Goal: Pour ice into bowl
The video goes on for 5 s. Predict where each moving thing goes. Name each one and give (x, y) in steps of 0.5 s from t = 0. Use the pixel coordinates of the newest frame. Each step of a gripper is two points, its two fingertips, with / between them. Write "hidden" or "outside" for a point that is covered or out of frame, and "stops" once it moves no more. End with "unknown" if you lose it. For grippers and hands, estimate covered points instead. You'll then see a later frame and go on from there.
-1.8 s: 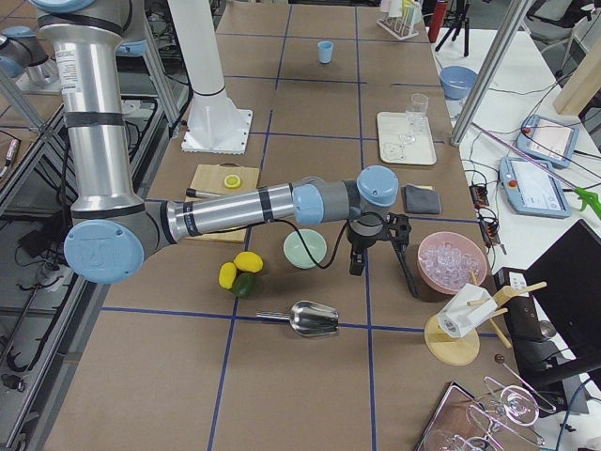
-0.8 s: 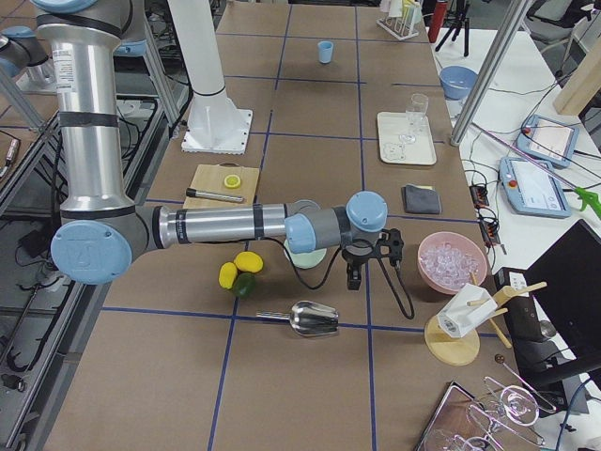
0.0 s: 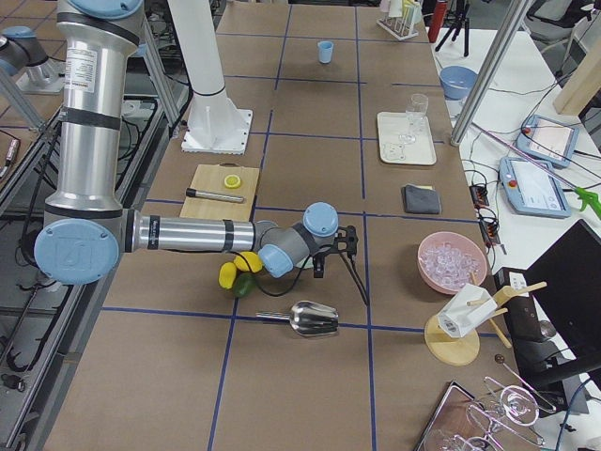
pale green bowl: (305, 248) (305, 248) (305, 247) (312, 201) (318, 156) (324, 110) stops
robot's left gripper: outside/(349, 3) outside/(350, 2) outside/(350, 2) outside/(349, 2) outside/(348, 2) (352, 2)/(347, 9) (347, 4)/(340, 10) (335, 18)/(331, 25) (321, 31)/(320, 39) (319, 35)/(318, 43) (318, 38)/(317, 47)
robot's right gripper: (317, 243)/(317, 270) (303, 255)/(303, 276) (304, 259)/(304, 261) (322, 194)/(321, 196) (318, 141)/(318, 142) (318, 120)/(318, 121) (316, 116)/(316, 117) (328, 101)/(322, 113) (337, 97)/(327, 115) (337, 102)/(327, 119) (335, 103)/(326, 121)

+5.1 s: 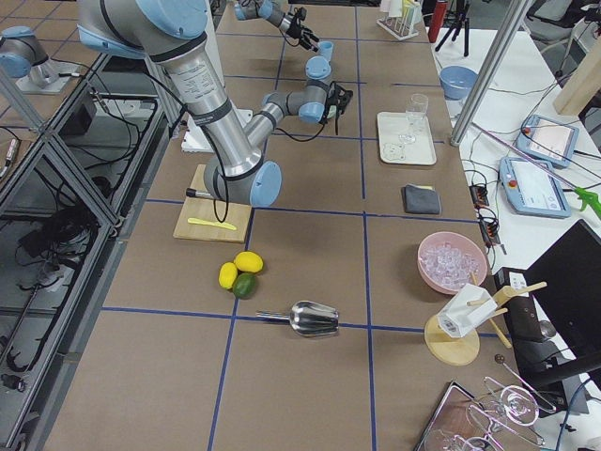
light blue cup: (325, 52) (325, 52) (325, 52) (326, 51) (328, 50) (330, 49) (332, 51) (333, 57) (334, 64) (334, 69) (333, 72)
robot's left gripper: (318, 39)/(317, 49) (321, 40)/(321, 50) (323, 43)/(323, 54) (324, 45)/(324, 56) (327, 43)/(328, 54) (331, 44)/(331, 52) (340, 46)/(338, 55) (343, 44)/(338, 55) (343, 46)/(337, 60) (343, 65)/(336, 78) (339, 70)/(334, 82)
robot's right gripper: (335, 103)/(325, 121) (334, 104)/(324, 122) (334, 102)/(324, 121) (334, 102)/(324, 120) (334, 101)/(324, 120) (334, 100)/(324, 119) (338, 100)/(328, 119) (345, 108)/(334, 129) (350, 119)/(339, 140) (351, 126)/(339, 147) (351, 134)/(339, 155)

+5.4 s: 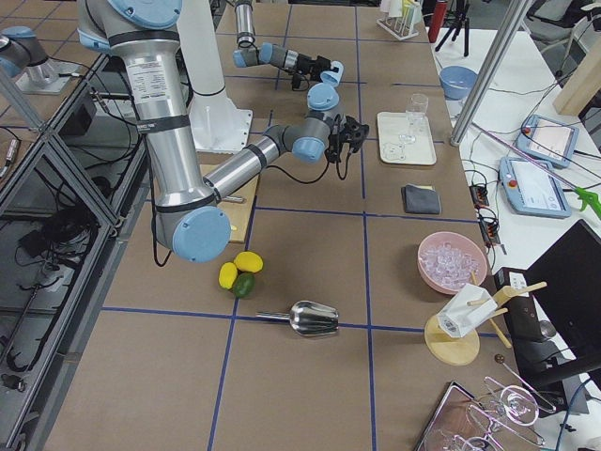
light blue cup: (332, 74) (329, 70) (326, 66) (323, 65) (320, 68) (319, 69) (321, 60) (322, 52) stops
robot's left gripper: (338, 69)/(334, 77) (330, 71)/(328, 76) (329, 67)/(327, 71) (329, 55)/(327, 66) (328, 62)/(323, 77) (326, 65)/(320, 78) (326, 57)/(321, 67) (325, 46)/(323, 54) (326, 42)/(325, 49) (325, 45)/(324, 53) (324, 47)/(323, 55)

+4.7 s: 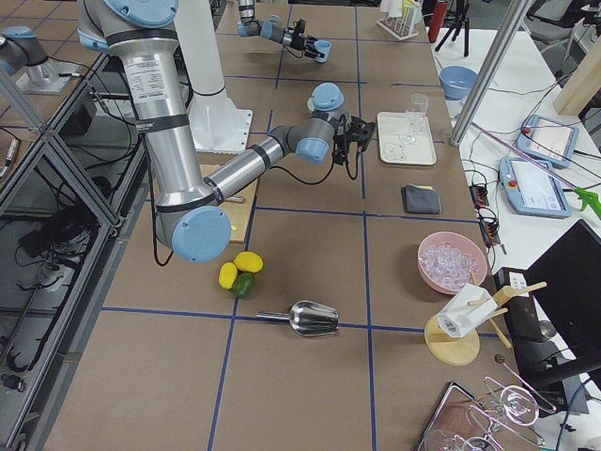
pale green bowl: (323, 107) (323, 107) (323, 107) hidden hidden hidden (323, 107) (323, 107) (324, 107) (326, 108) (328, 119)
robot's left gripper: (325, 46)/(324, 54) (324, 48)/(323, 56) (322, 48)/(320, 59) (319, 46)/(317, 57) (309, 46)/(303, 57) (312, 39)/(301, 49) (325, 18)/(314, 28) (338, 7)/(328, 17) (342, 6)/(332, 15) (343, 6)/(333, 16) (346, 1)/(339, 11)
robot's right gripper: (358, 140)/(347, 162) (357, 139)/(346, 161) (357, 136)/(346, 158) (356, 135)/(346, 157) (355, 132)/(344, 154) (346, 115)/(334, 136) (335, 97)/(325, 116) (329, 97)/(320, 113) (325, 106)/(316, 121) (321, 115)/(319, 118) (323, 125)/(323, 126)

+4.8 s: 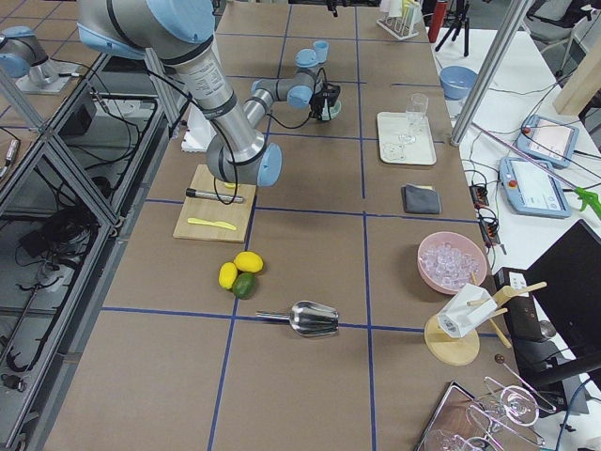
pale green bowl: (327, 108) (329, 137) (330, 166) (319, 210) (311, 239) stops
robot's left gripper: (345, 5)/(336, 14) outside/(340, 9) (340, 3)/(337, 10) (341, 3)/(338, 9) (342, 3)/(338, 9) (342, 3)/(338, 9) (342, 2)/(339, 9) outside outside stops
robot's right gripper: (320, 119)/(320, 119) (329, 142)/(329, 143) (324, 200)/(324, 201) (315, 246)/(315, 248) (309, 254)/(309, 255) (308, 248)/(307, 261) (329, 248)/(325, 276) (344, 262)/(344, 294) (346, 260)/(347, 294) (343, 261)/(344, 294) (339, 263)/(340, 297)

